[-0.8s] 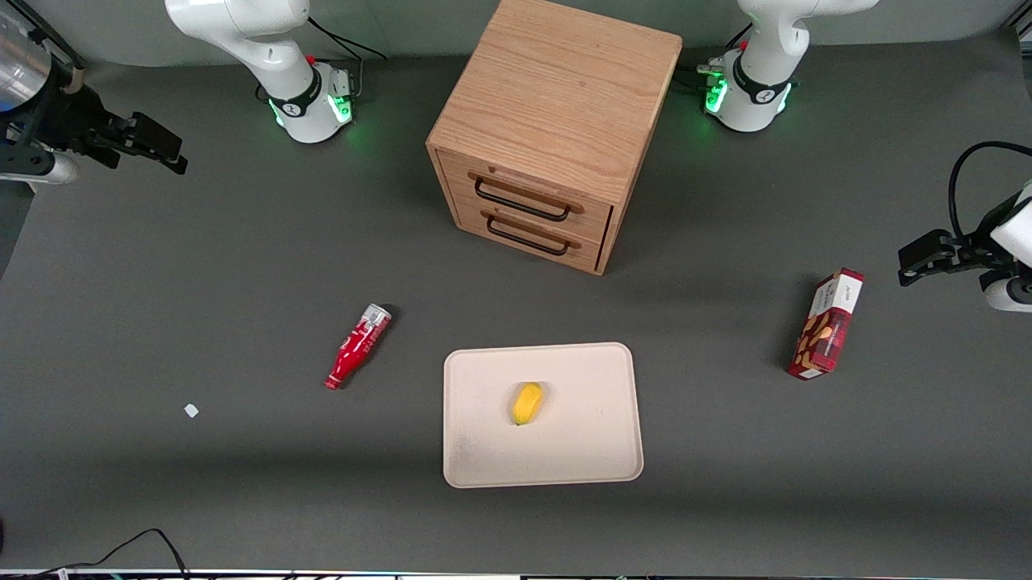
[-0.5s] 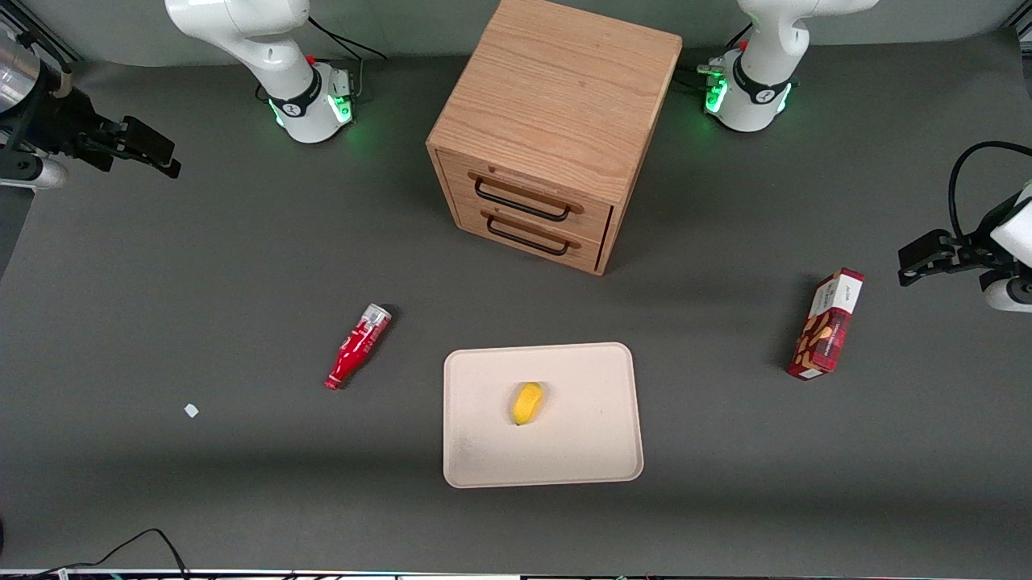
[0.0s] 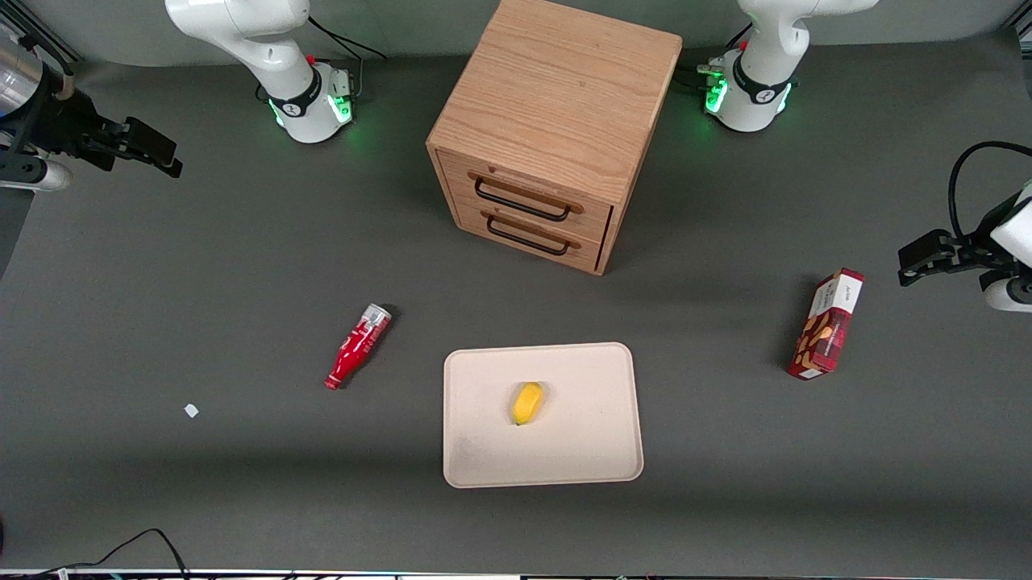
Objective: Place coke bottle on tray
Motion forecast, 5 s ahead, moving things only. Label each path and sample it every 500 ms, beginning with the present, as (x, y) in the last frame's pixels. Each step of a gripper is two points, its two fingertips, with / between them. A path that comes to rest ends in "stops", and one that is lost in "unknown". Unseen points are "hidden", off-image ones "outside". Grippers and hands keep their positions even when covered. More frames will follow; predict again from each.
red coke bottle: (358, 345) (358, 345) (358, 345) (358, 345) (358, 345) (358, 345) (359, 346) (343, 343) (295, 315) (310, 319) (401, 378)
gripper: (115, 166)/(177, 171) (113, 164)/(175, 169) (148, 205)/(200, 222) (299, 308)/(338, 337) (328, 327)/(363, 353) (340, 334)/(372, 359) (351, 339)/(371, 355) (350, 341)/(371, 354) (256, 310)/(289, 313) (289, 306)/(321, 305) (420, 386)/(445, 389)

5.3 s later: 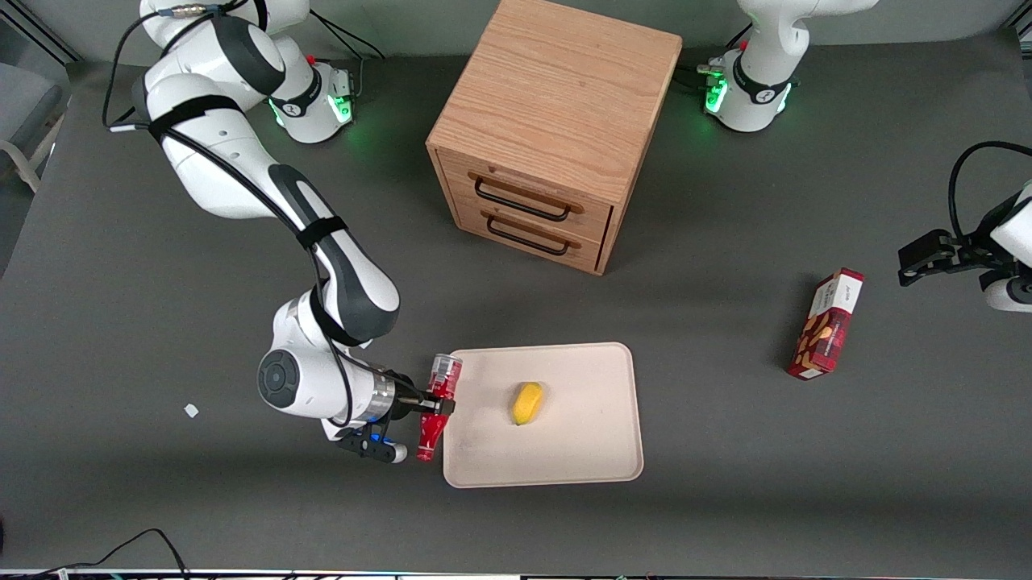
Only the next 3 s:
red coke bottle: (439, 406) (451, 410) (460, 411) (479, 416) (501, 422) stops
gripper: (430, 400)/(453, 406) (449, 404)/(470, 411) (448, 405)/(469, 412) (437, 406)/(476, 416) (390, 406)/(435, 415) (219, 302)/(280, 310) (92, 177)/(156, 185)

